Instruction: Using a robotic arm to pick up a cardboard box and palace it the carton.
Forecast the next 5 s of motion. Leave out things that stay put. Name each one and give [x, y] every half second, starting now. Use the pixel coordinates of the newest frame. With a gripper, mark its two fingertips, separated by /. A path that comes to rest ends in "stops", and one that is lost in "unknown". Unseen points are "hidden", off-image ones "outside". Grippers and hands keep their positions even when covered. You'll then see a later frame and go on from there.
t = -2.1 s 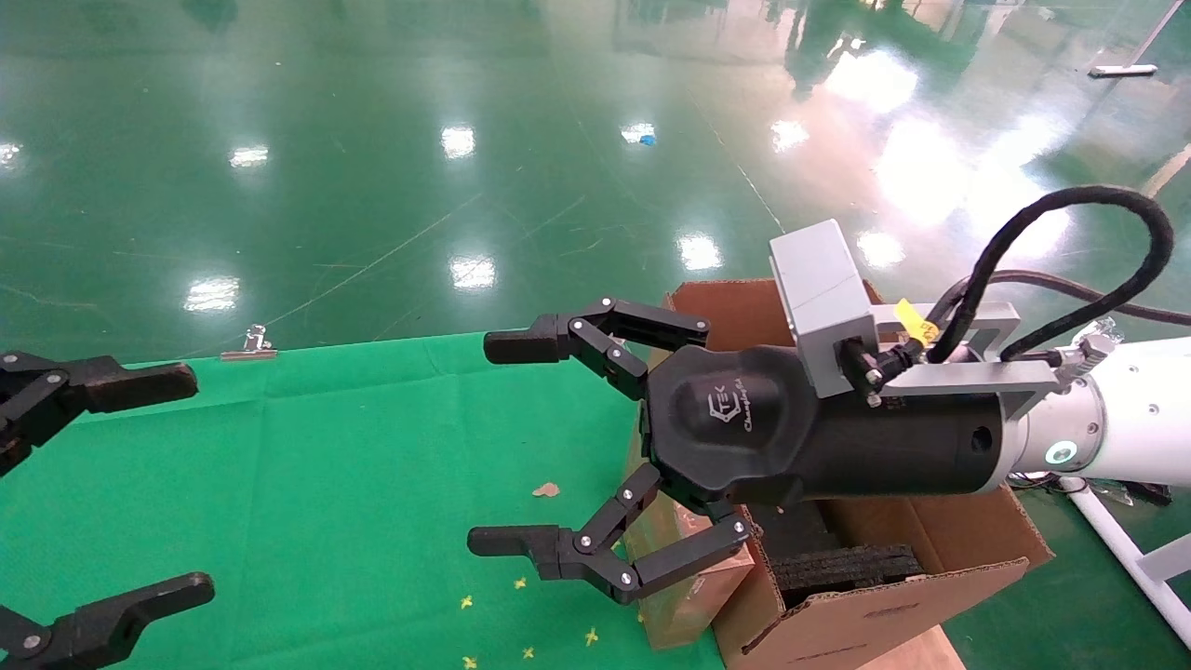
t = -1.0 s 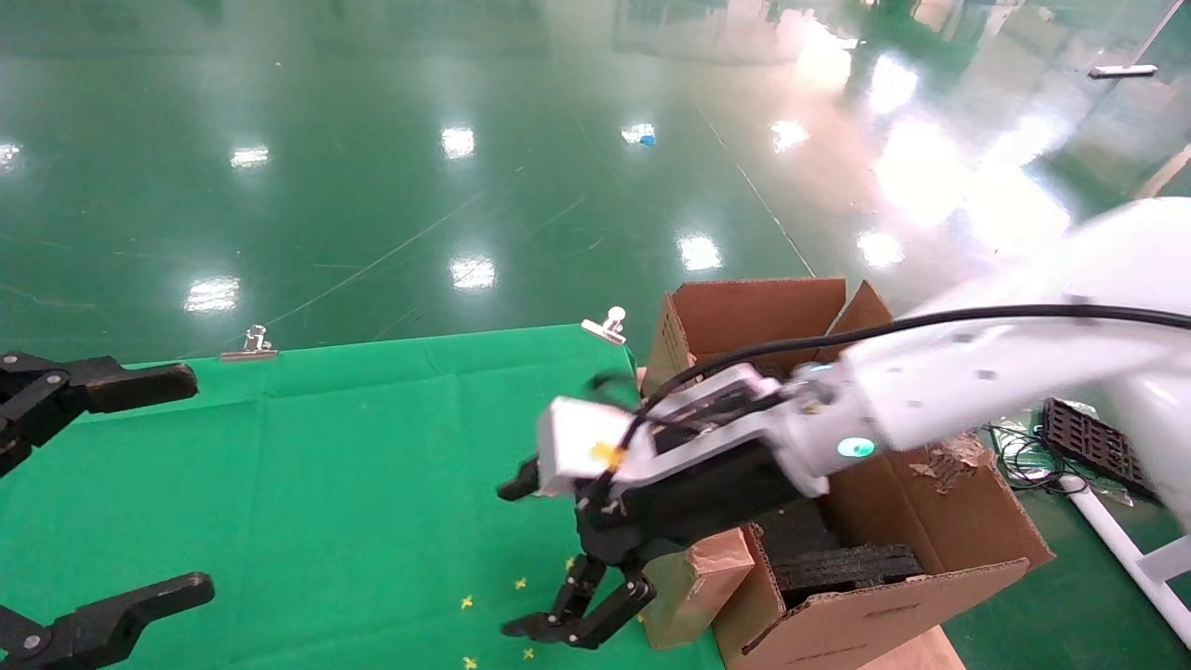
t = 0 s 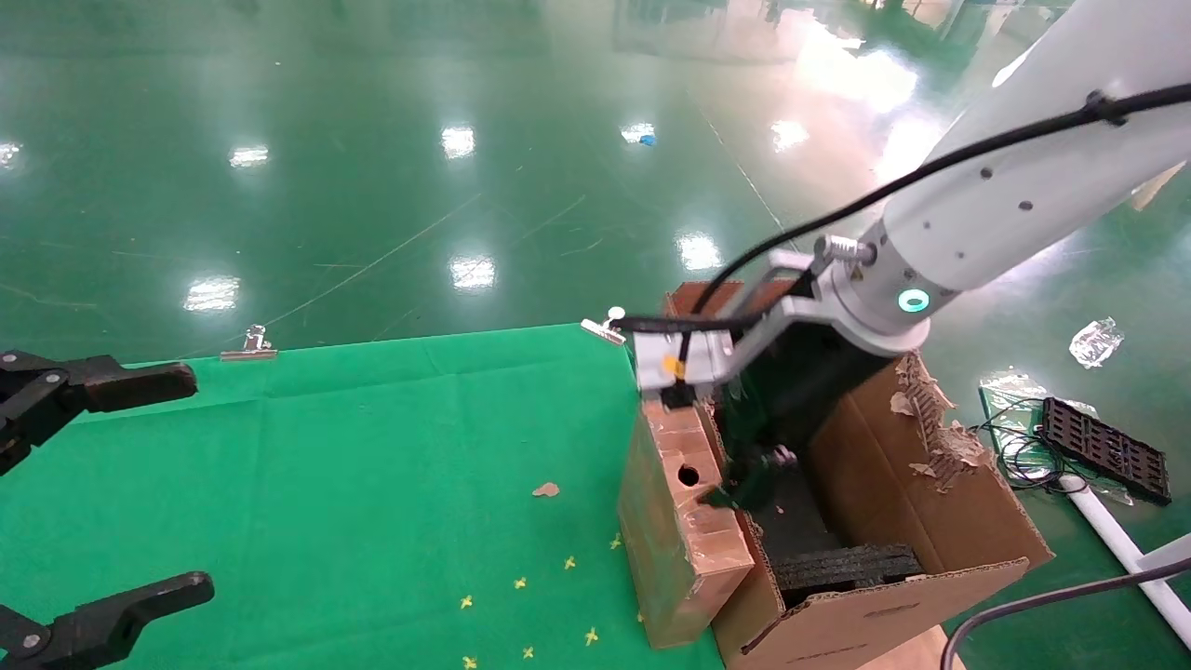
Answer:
small brown cardboard box: [683, 519] [683, 519] [683, 519] [683, 519] [683, 519] [683, 519] [684, 509] [692, 373] [779, 231] [897, 338] [902, 424]
robot's right gripper: [668, 503]/[652, 416] [710, 530]/[693, 444] [693, 477]/[707, 399] [645, 477]/[703, 435] [632, 504]/[693, 468] [636, 527]/[691, 491] [649, 538]/[686, 512] [641, 413]/[656, 403] [779, 237]/[792, 232] [875, 357]/[887, 354] [889, 425]/[901, 423]

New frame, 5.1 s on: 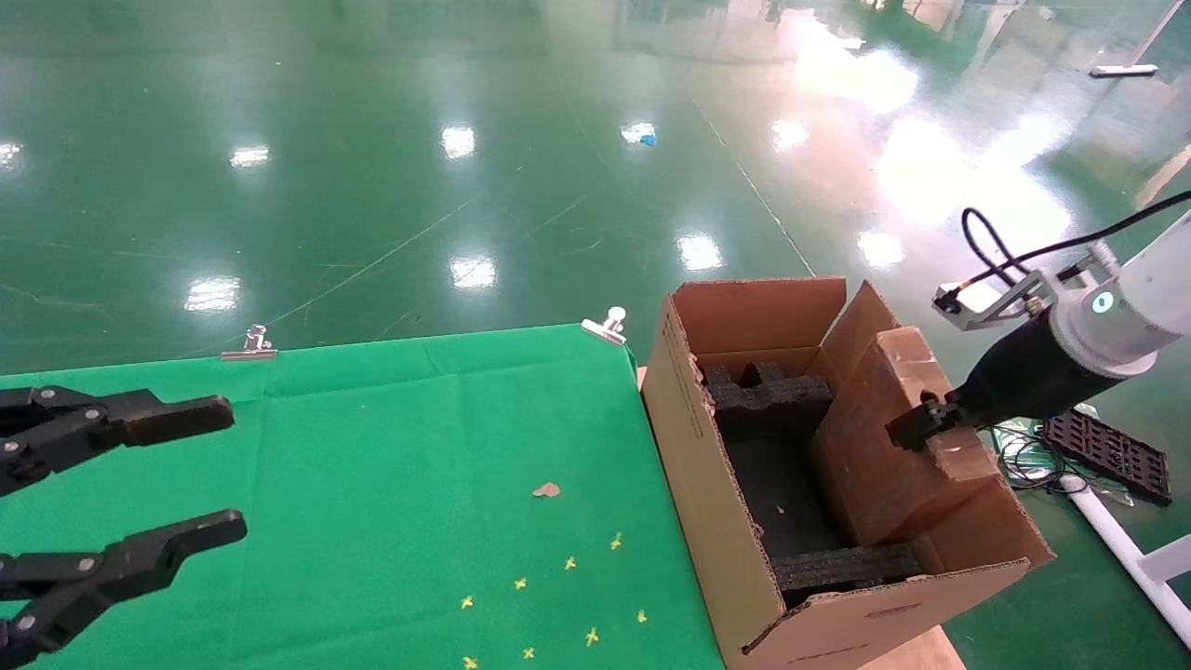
small brown cardboard box: [903, 441] [882, 464] [862, 478] [864, 479] [863, 482] [839, 488] stops
robot's right gripper: [888, 432]/[901, 430] [874, 469]/[885, 467] [848, 490]/[858, 487] [847, 492]/[859, 488] [845, 486]/[870, 479] [836, 477]/[881, 463] [823, 379]/[878, 362] [828, 245]/[886, 225] [761, 264]/[812, 243] [625, 322]/[665, 290] [528, 369]/[562, 314]

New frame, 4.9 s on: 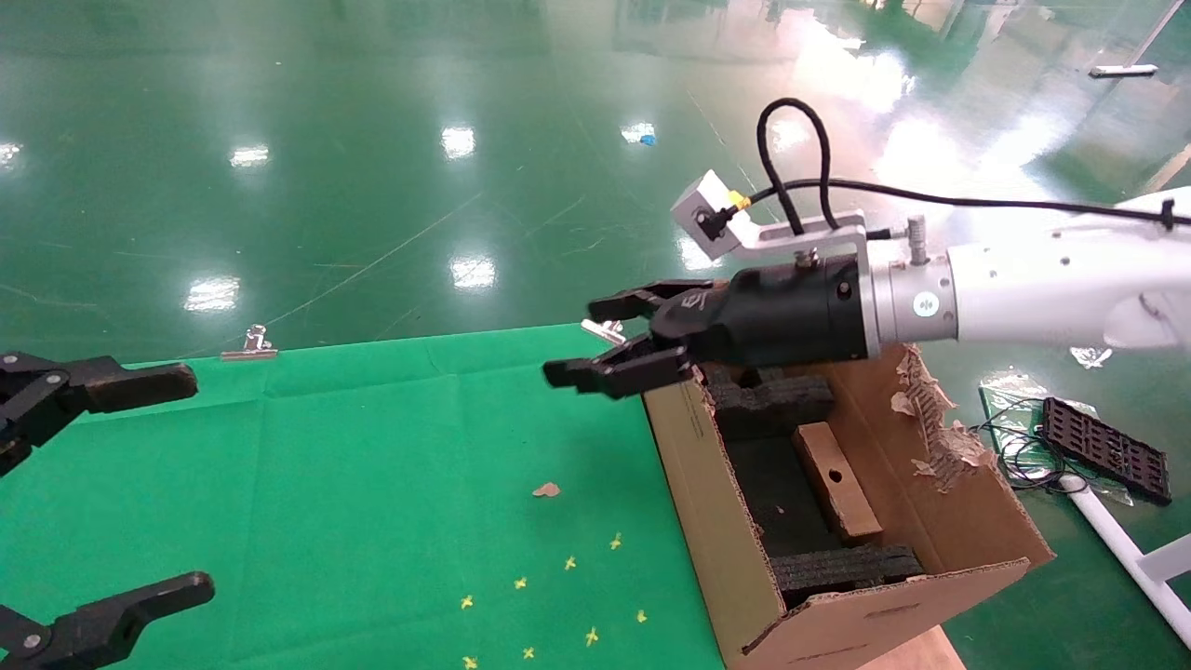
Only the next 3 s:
robot's right gripper: [544, 360]/[580, 310] [479, 416]/[506, 327] [455, 520]/[469, 361] [455, 538]/[467, 367] [456, 528]/[469, 363] stops

